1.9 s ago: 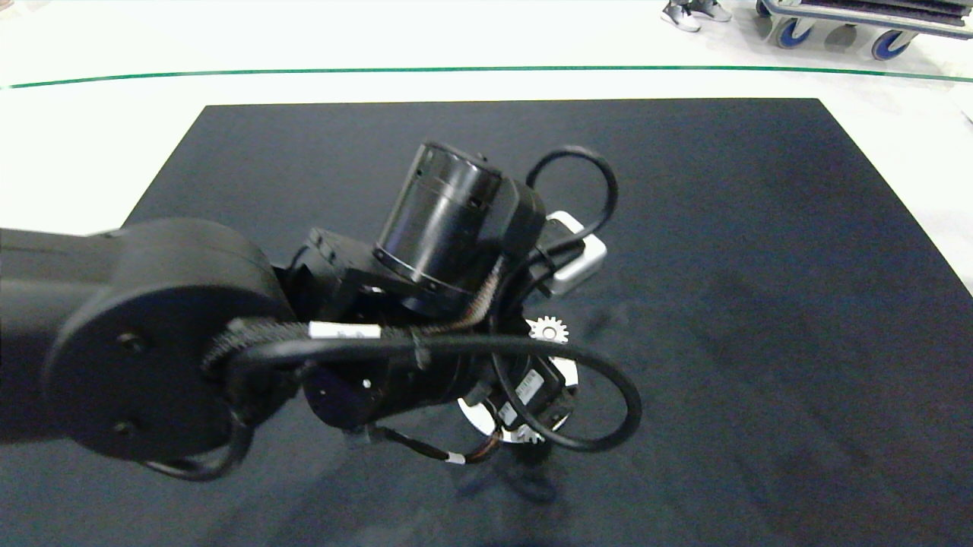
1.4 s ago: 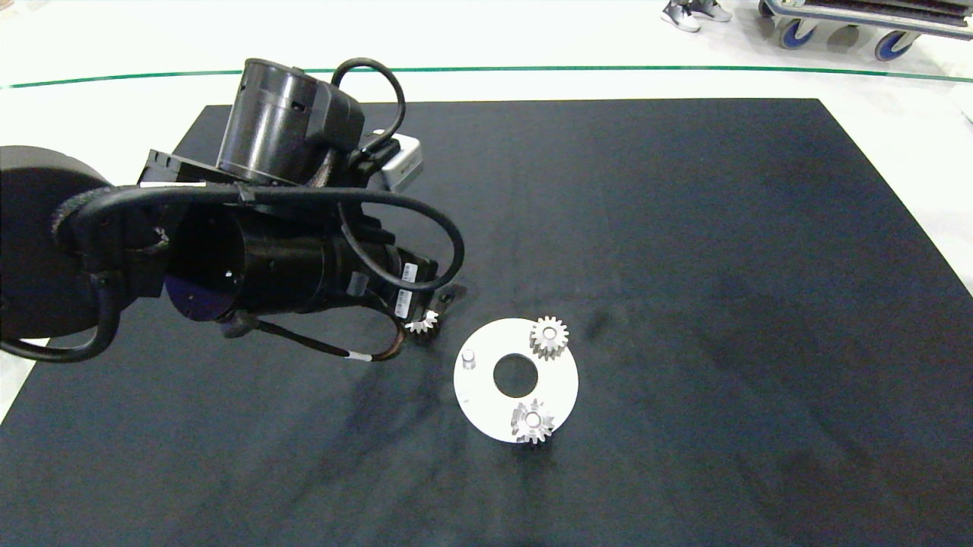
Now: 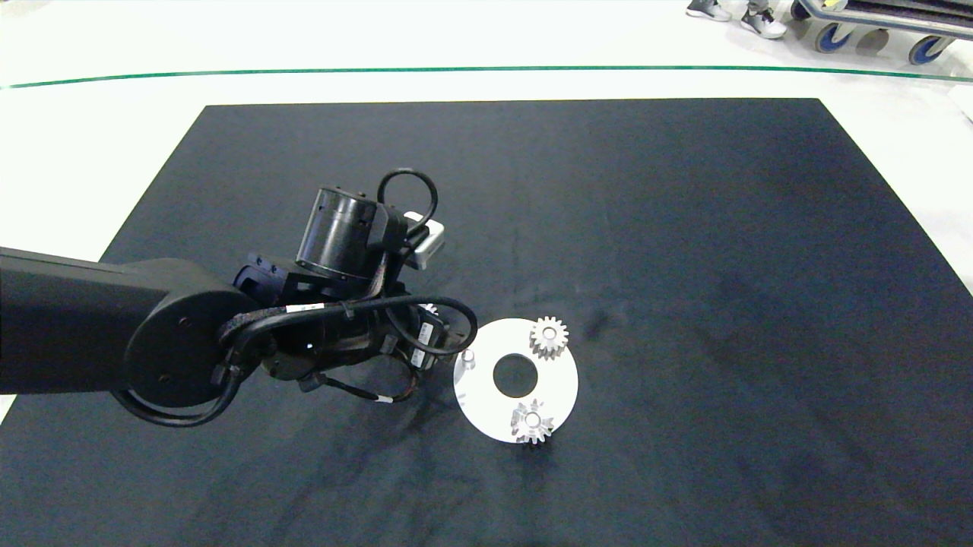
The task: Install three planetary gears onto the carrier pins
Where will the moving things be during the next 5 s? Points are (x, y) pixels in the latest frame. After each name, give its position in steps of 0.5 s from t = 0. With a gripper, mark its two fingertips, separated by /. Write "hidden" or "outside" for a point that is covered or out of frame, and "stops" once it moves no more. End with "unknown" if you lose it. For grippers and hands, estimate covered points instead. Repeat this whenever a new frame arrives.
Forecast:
small silver gear: (420, 318) (421, 318) (422, 318) (423, 318) (426, 318) (426, 318) (414, 296) (436, 327) (459, 339) (462, 342) (466, 343)
robot's left gripper: (390, 296)/(456, 332) (396, 301)/(452, 332) (402, 304)/(446, 330) (407, 307)/(441, 327) (411, 312)/(435, 327) (414, 316)/(429, 326) (396, 291)/(412, 300) (428, 326)/(445, 340) (450, 334)/(465, 349) stops

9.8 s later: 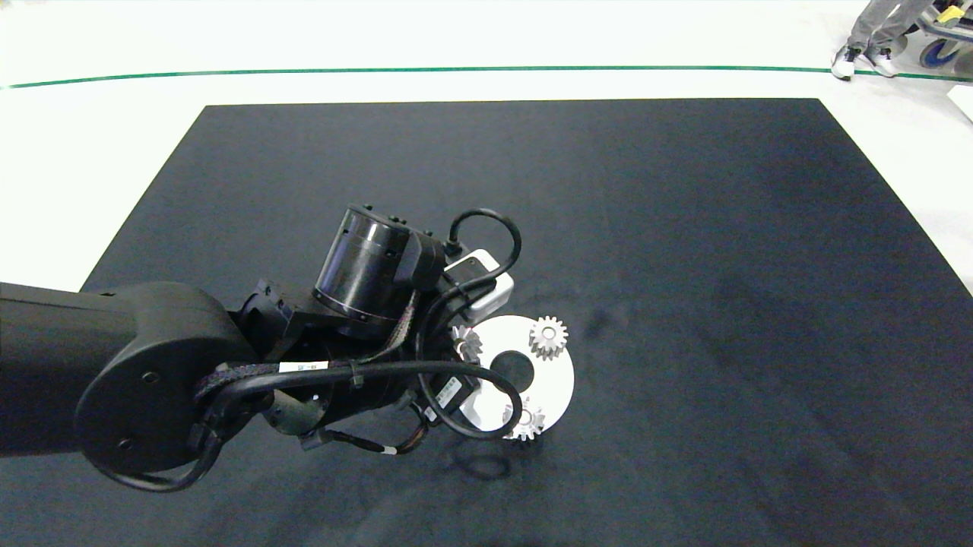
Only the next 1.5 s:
robot's left gripper: (450, 334)/(463, 350) (453, 335)/(465, 351) (432, 310)/(486, 380) (376, 275)/(439, 344)

